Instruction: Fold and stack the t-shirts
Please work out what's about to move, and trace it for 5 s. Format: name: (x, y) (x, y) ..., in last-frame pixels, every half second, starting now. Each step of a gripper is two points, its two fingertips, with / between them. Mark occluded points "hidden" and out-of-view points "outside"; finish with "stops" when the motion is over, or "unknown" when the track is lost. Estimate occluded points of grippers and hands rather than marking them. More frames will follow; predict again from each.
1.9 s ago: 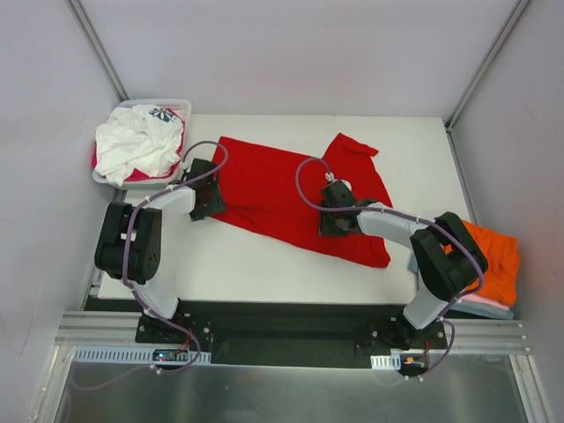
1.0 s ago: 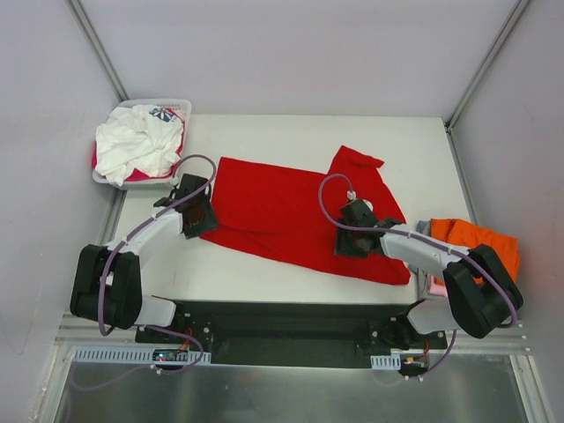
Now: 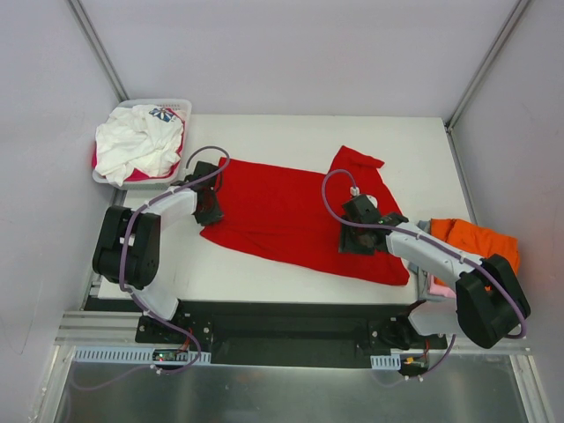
red t-shirt: (308, 218) (308, 218) (308, 218) (309, 218) (310, 217) (310, 217) (310, 217) (309, 219) (308, 222) (308, 226) (309, 229)
robot's left gripper: (212, 223)/(215, 222) (207, 223)/(218, 219) (211, 214)/(213, 213) (215, 194)/(215, 194) (206, 198)/(224, 192) (196, 222)/(216, 215) (197, 220)/(211, 215) (206, 226)/(206, 225) (198, 245)/(198, 245) (179, 251)/(198, 241) (197, 182)/(216, 172)
robot's right gripper: (342, 250)/(356, 251) (342, 250)/(356, 251) (342, 250)/(356, 251) (344, 243)/(358, 245) (353, 226)/(370, 229) (350, 221)/(367, 224) (348, 222)/(364, 225) (346, 223)/(363, 226) (343, 234)/(359, 236) (344, 240)/(359, 243) (347, 189)/(371, 196)

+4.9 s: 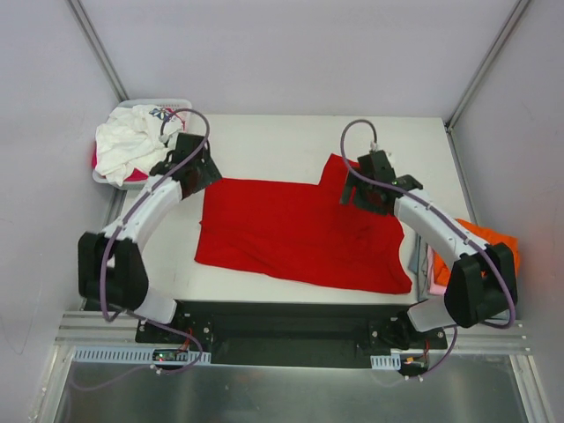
red t-shirt: (309, 229) (309, 229) (309, 229) (309, 229) (309, 229) (309, 229) (309, 229) (308, 235) (308, 242) stops
robot's left gripper: (193, 188)/(213, 178) (198, 178)/(214, 170) (207, 178)/(214, 175) (211, 178)/(211, 177) (214, 177)/(215, 177) (213, 174)/(214, 174) (209, 167)/(209, 167) (204, 189)/(204, 189) (201, 205)/(201, 205) (188, 207)/(211, 198) (197, 203)/(219, 196)
robot's right gripper: (345, 202)/(369, 209) (344, 173)/(367, 178) (344, 167)/(365, 172) (353, 157)/(374, 164) (365, 164)/(379, 169) (371, 170)/(371, 170) (384, 157)/(384, 157) (388, 187)/(388, 187) (394, 215)/(394, 215) (379, 203)/(396, 211) (361, 202)/(374, 206)

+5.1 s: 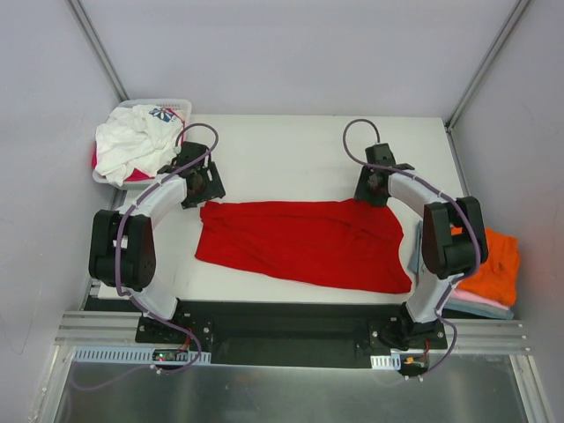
robot's left gripper: (197, 203)/(220, 196) (197, 205)/(219, 198) (198, 205)/(220, 198) (198, 206)/(220, 199) (198, 206)/(220, 199) (199, 195)/(222, 187) (198, 206)/(221, 198) (191, 234)/(206, 226) (194, 252)/(206, 246) (201, 248)/(202, 248) (198, 242)/(199, 242)
robot's right gripper: (359, 201)/(371, 204) (358, 197)/(364, 199) (362, 200)/(364, 201) (360, 201)/(365, 202) (365, 208)/(365, 208) (339, 260)/(352, 260) (306, 233)/(322, 229) (256, 224)/(267, 219) (233, 232)/(243, 223) (226, 230)/(235, 221) (222, 231)/(230, 221)

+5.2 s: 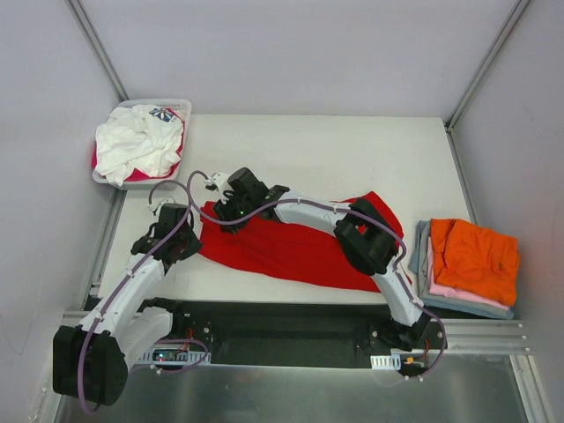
robot's left gripper: (196, 246)/(197, 245) (185, 256)/(186, 255) (185, 258)/(185, 257) (184, 258)/(185, 258) (184, 259)/(185, 259) (184, 259)/(185, 259) (169, 258)/(189, 239) (188, 219)/(202, 210) (192, 213)/(202, 206) (200, 211)/(200, 211) (197, 198)/(197, 198)
robot's right gripper: (223, 230)/(228, 223) (223, 221)/(223, 221) (213, 235)/(221, 226) (216, 226)/(217, 224) (210, 230)/(214, 226) (213, 220)/(213, 220) (218, 220)/(230, 211) (261, 207)/(275, 200) (269, 214)/(284, 207) (272, 214)/(286, 207) (274, 208)/(288, 202)

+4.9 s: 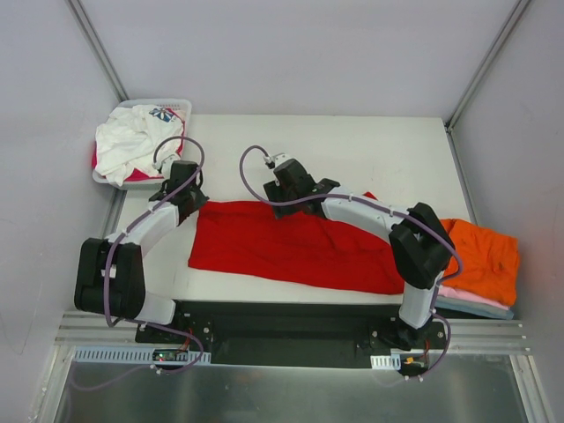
red t-shirt: (302, 243) (301, 244) (301, 245) (299, 245) (299, 232) (295, 211) (293, 205) (294, 206) (300, 212) (313, 227) (316, 230)
robot's left gripper: (198, 200)/(198, 200) (194, 213)/(195, 213) (179, 230)/(198, 217) (191, 209)/(217, 196) (196, 209)/(222, 198) (196, 206)/(223, 195) (196, 200)/(223, 188) (190, 199)/(216, 186) (204, 184)/(230, 173) (285, 177)/(307, 178) (320, 170)/(337, 168)
robot's right gripper: (275, 210)/(289, 204) (272, 210)/(285, 205) (284, 217)/(298, 214) (345, 231)/(369, 238) (349, 219)/(369, 227) (333, 165)/(354, 169) (274, 193)/(292, 187) (245, 241)/(253, 236) (260, 262)/(267, 257) (316, 254)/(342, 246) (346, 238)/(373, 240)

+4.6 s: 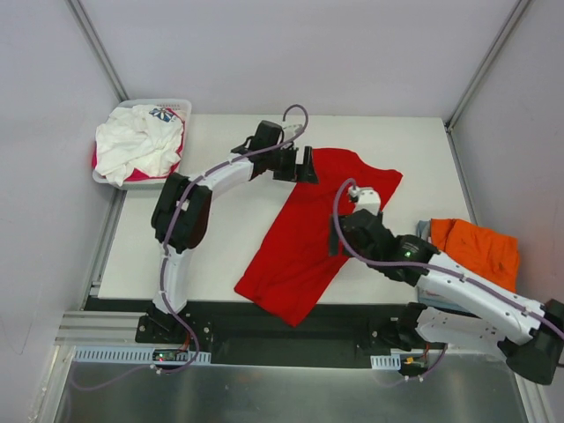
red t-shirt: (316, 230) (316, 230) (315, 229) (315, 229) (315, 229) (315, 229) (315, 229) (309, 227) (294, 217) (277, 200) (277, 200)
robot's left gripper: (298, 179)/(318, 180) (318, 172)/(336, 170) (281, 163)/(305, 160) (266, 161)/(290, 159) (311, 174)/(333, 176) (293, 170)/(317, 172) (318, 164)/(340, 167) (322, 172)/(342, 172) (279, 158)/(299, 152) (241, 138)/(264, 129) (220, 184)/(245, 175)
robot's right gripper: (329, 240)/(356, 237) (347, 239)/(374, 241) (349, 238)/(375, 241) (347, 240)/(373, 242) (347, 239)/(374, 242) (348, 240)/(374, 242) (349, 242)/(375, 244) (351, 242)/(377, 245) (352, 242)/(378, 245) (326, 247)/(350, 247) (301, 260)/(318, 256)

